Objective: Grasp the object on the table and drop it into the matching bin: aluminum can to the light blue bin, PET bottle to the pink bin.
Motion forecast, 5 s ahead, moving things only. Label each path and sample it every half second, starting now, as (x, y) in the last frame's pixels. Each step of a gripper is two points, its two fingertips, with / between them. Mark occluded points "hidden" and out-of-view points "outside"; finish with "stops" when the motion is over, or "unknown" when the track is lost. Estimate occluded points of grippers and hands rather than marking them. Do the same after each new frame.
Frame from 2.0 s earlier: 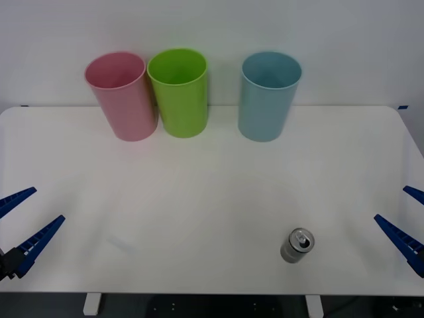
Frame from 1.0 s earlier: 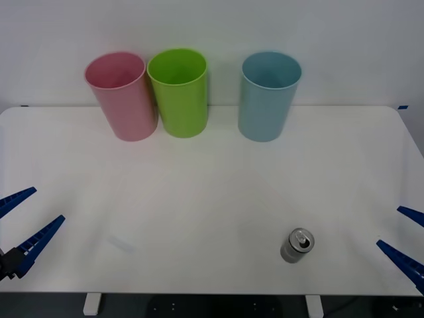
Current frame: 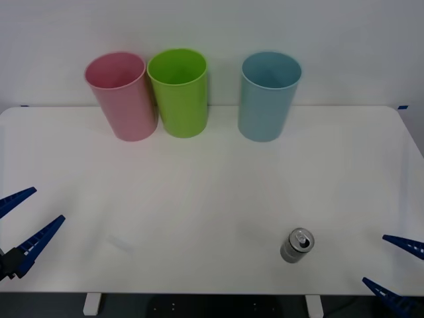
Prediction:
silver and black aluminum can: (297, 246) (297, 246) (297, 246) (297, 246) (297, 246) (297, 246) (296, 244) (298, 239) (303, 231) (312, 212) (327, 178)
robot's right gripper: (368, 278)/(386, 238) (345, 284)/(361, 246) (319, 275)/(339, 240) (297, 268)/(318, 235) (277, 258)/(300, 227) (271, 256)/(295, 225) (279, 244)/(288, 232) (283, 236)/(286, 233) (289, 227)/(291, 224) (297, 211)/(299, 208) (309, 174)/(312, 172)

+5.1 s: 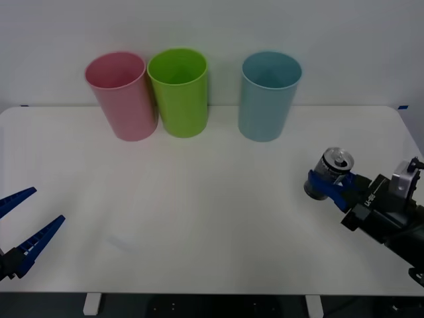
silver and black aluminum can: (329, 174) (341, 132) (347, 94) (339, 64) (316, 46) (292, 40) hidden hidden hidden hidden hidden
robot's right gripper: (312, 168)/(314, 166) (326, 126)/(328, 124) (335, 87)/(337, 85) (324, 57)/(327, 55) (304, 41)/(306, 40) (278, 35)/(281, 34) (272, 28)/(275, 27) (273, 29)/(276, 29) (265, 29)/(284, 26) (257, 30)/(293, 24) (262, 43)/(296, 33)

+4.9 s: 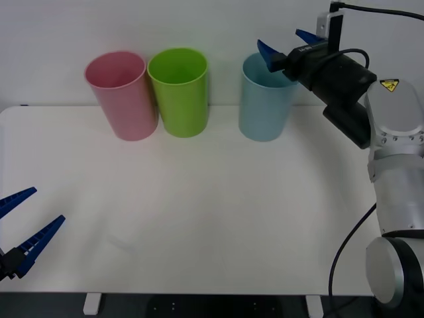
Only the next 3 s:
robot's right gripper: (260, 40)/(295, 31) (276, 61)/(309, 48) (300, 97)/(329, 77) (320, 144)/(345, 111) (335, 186)/(357, 150) (343, 216)/(364, 181) (346, 238)/(365, 201)

